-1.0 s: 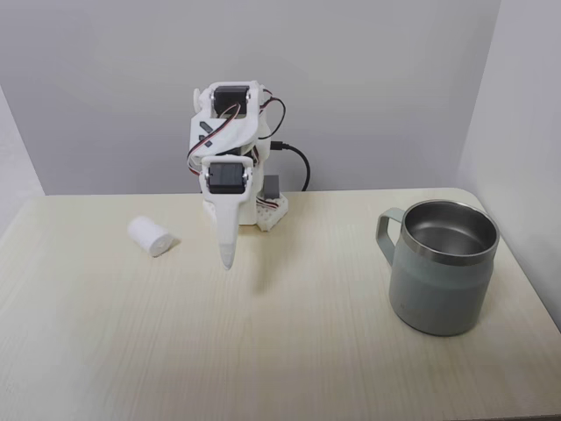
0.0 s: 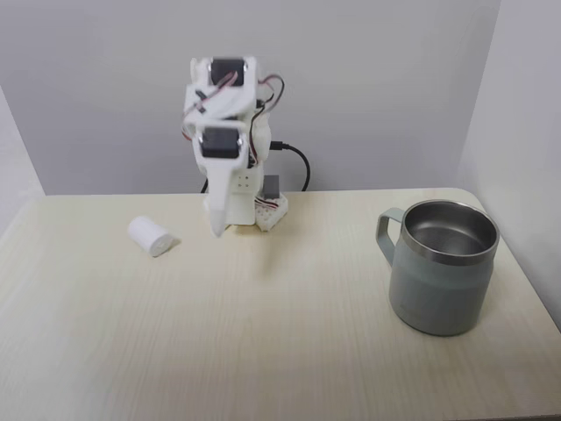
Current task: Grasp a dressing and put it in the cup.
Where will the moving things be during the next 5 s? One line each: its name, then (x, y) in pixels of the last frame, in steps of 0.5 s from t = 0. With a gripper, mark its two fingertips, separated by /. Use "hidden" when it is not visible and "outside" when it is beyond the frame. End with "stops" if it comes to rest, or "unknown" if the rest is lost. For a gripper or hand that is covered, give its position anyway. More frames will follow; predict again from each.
white gauze roll: (150, 236) (150, 236) (150, 236) (150, 236) (155, 238) (163, 228) (149, 215) (194, 199) (317, 173) hidden hidden
white robot gripper: (217, 235)/(219, 229) (168, 168)/(173, 162) (96, 192)/(124, 174) (110, 232)/(139, 207) (138, 251)/(163, 221) (153, 237)/(164, 219) (137, 222)/(148, 206) (180, 208)/(187, 196) (329, 186)/(313, 179) (408, 188)/(369, 186) (486, 190)/(426, 193)

